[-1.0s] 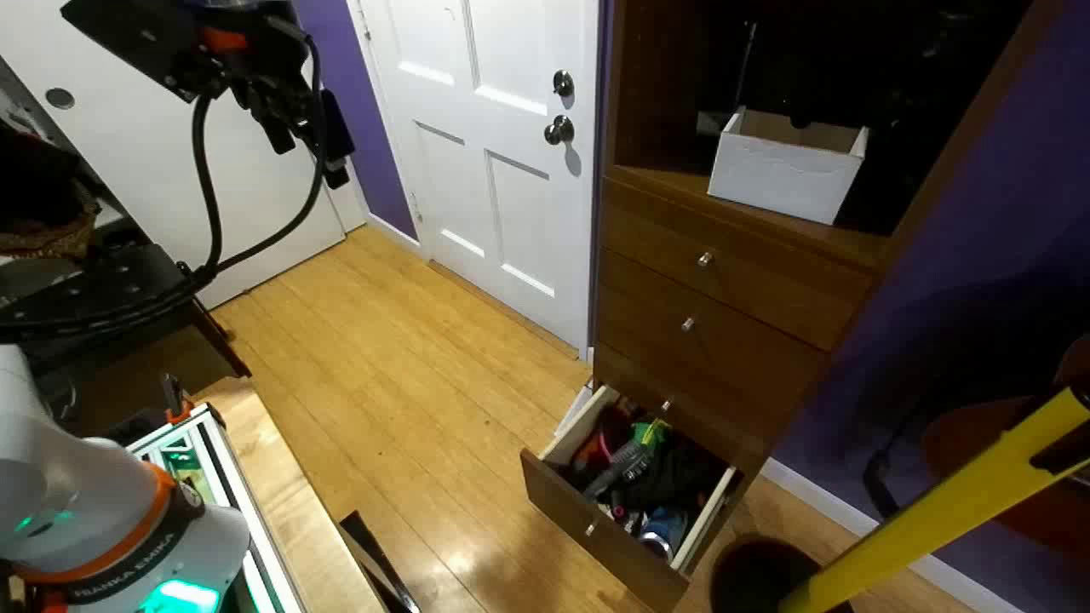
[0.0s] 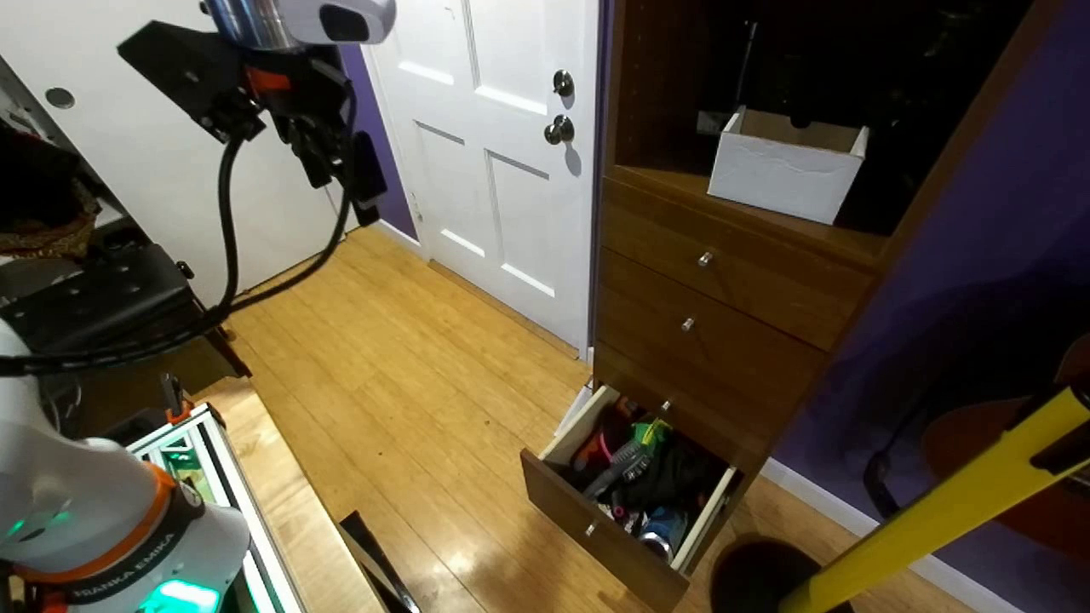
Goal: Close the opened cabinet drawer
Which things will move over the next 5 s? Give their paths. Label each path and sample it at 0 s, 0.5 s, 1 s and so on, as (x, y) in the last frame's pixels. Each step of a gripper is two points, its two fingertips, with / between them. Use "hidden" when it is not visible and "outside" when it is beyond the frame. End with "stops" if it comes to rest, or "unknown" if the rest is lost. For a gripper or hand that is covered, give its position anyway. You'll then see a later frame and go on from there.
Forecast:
gripper: (370, 222)/(325, 188) (454, 308)/(409, 270) (510, 381)/(463, 343) (524, 463)/(480, 419) (538, 498)/(494, 451) (541, 493)/(497, 449) (561, 531)/(520, 491) (576, 544)/(558, 527) (570, 538)/(570, 537) (581, 518)/(581, 517) (581, 516)/(581, 515)

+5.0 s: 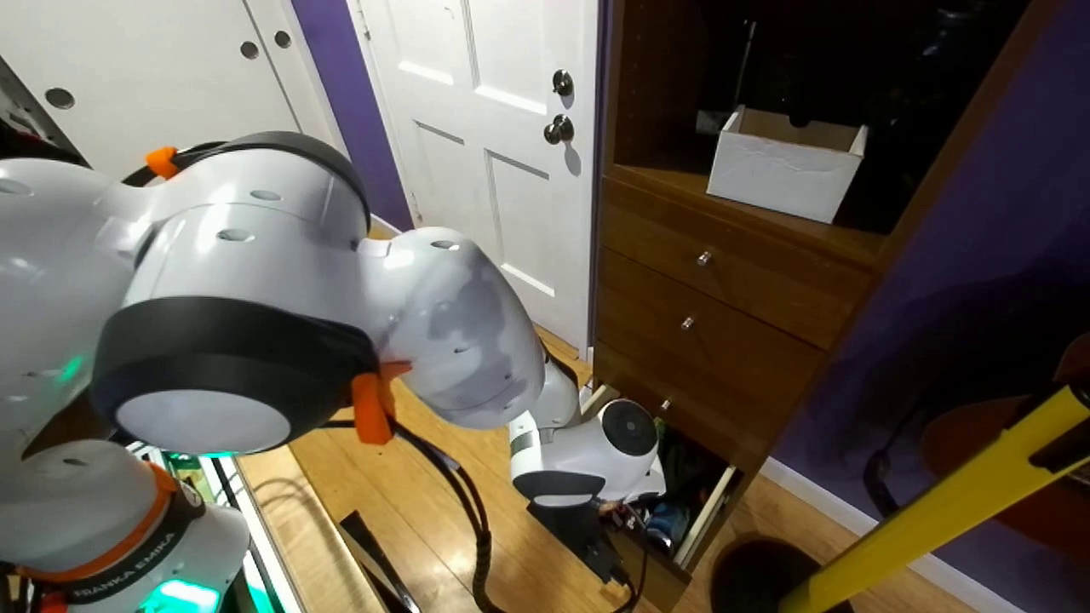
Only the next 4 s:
brown wooden drawer: (627, 494) (633, 487) (643, 479) (652, 470) (656, 461) stops
gripper: (581, 516)/(581, 515) (583, 501)/(582, 501) (593, 454)/(593, 454) (600, 439)/(600, 439) (605, 413)/(605, 413) (610, 413)/(609, 413) (601, 458)/(589, 450) (575, 456)/(545, 432) (534, 424)/(502, 394)

